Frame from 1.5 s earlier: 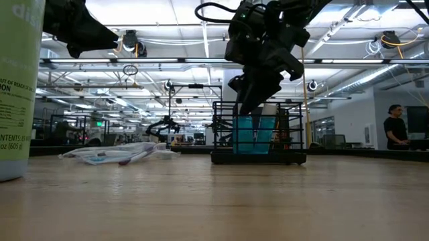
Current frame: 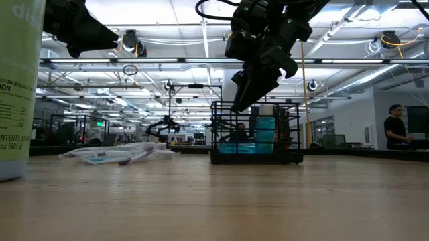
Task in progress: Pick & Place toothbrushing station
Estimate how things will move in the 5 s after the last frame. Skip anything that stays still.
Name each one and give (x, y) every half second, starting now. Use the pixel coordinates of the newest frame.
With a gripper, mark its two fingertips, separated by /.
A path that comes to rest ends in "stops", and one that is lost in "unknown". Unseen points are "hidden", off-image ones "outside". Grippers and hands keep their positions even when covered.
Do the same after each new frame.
robot's right gripper: (238, 114)/(233, 115) (240, 76)/(236, 79) (286, 38)/(275, 49) outside/(363, 5) outside outside outside/(424, 84) outside outside outside (361, 24)/(345, 34)

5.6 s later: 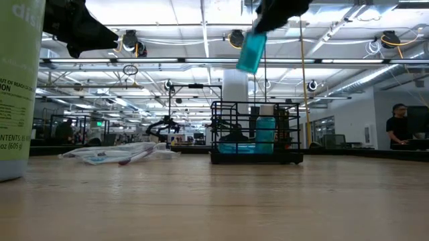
blue mouthwash bottle: (253, 46) (249, 78) (246, 81) (247, 81) (247, 80) (248, 83) (250, 87) (252, 91) (252, 101) (251, 127) (253, 129)
robot's right gripper: (256, 42)/(252, 45) (246, 74)/(243, 76) (245, 81)/(242, 83) (248, 79)/(246, 82) (251, 78)/(248, 81) (256, 79)/(253, 82) (253, 76)/(250, 79) (254, 85)/(250, 87) (252, 97)/(248, 99) (250, 123)/(246, 124) (251, 116)/(245, 119)

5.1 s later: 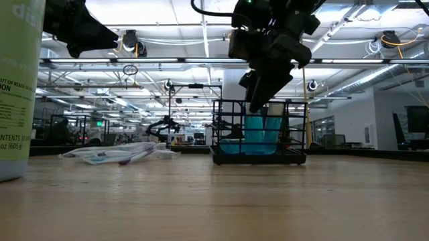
robot's left gripper: (119, 47)/(119, 40) (119, 47)/(119, 40) (119, 47)/(119, 40) (119, 47)/(119, 40) (119, 47)/(119, 40) (119, 47)/(119, 40) (119, 47)/(119, 40) (119, 47)/(119, 40) (122, 32)/(123, 24) (122, 29)/(126, 22) (130, 89)/(141, 88)
robot's right gripper: (251, 114)/(245, 118) (246, 69)/(241, 76) (264, 8)/(258, 20) (296, 15)/(288, 27) (318, 20)/(312, 31) (333, 20)/(326, 30) (347, 28)/(339, 37) (338, 41)/(335, 48) stops

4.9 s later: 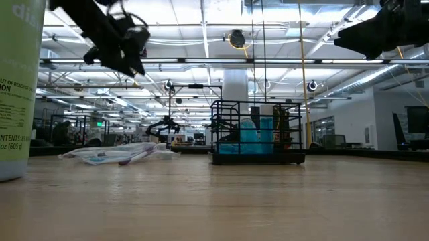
wrapped blue toothbrush: (119, 149) (119, 149) (119, 149) (119, 150) (119, 150) (147, 112) (174, 75) (197, 44) (209, 39) (215, 54) (216, 67)
robot's left gripper: (134, 79)/(144, 78) (127, 130)/(137, 131) (128, 148)/(137, 150) (127, 150)/(137, 152) (129, 149)/(138, 151) (139, 142)/(141, 142) (179, 69)/(179, 69) (200, 15)/(200, 15) (205, 9)/(205, 9) (215, 31)/(215, 31) (217, 47)/(217, 46)

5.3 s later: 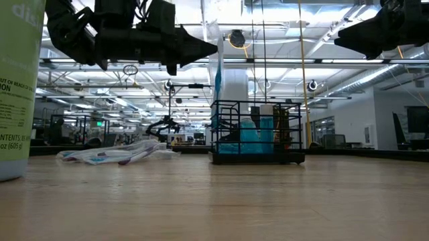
wrapped blue toothbrush: (217, 75) (219, 91) (222, 105) stops
robot's left gripper: (217, 50)/(217, 50) (222, 71)/(222, 71) (225, 74)/(225, 74) (220, 78)/(224, 72) (215, 52)/(221, 41) (158, 75)/(170, 72) (132, 131)/(145, 132) (125, 147)/(139, 147) (111, 149)/(126, 151) (120, 147)/(134, 149) (121, 153)/(135, 155)

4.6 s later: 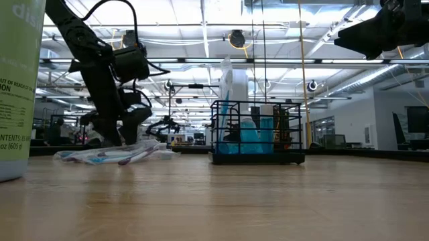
wrapped blue toothbrush: (102, 153) (102, 153) (103, 153) (123, 125) (167, 67) (205, 41) (225, 38) (229, 66) (226, 77) stops
robot's left gripper: (122, 147)/(136, 148) (121, 157)/(134, 159) (127, 160)/(133, 161) (141, 138)/(142, 138) (191, 37)/(191, 37) (214, 11)/(214, 11) (233, 9)/(233, 8) (240, 34)/(240, 33) (242, 50)/(242, 49) (240, 60)/(240, 59) (241, 46)/(241, 45)

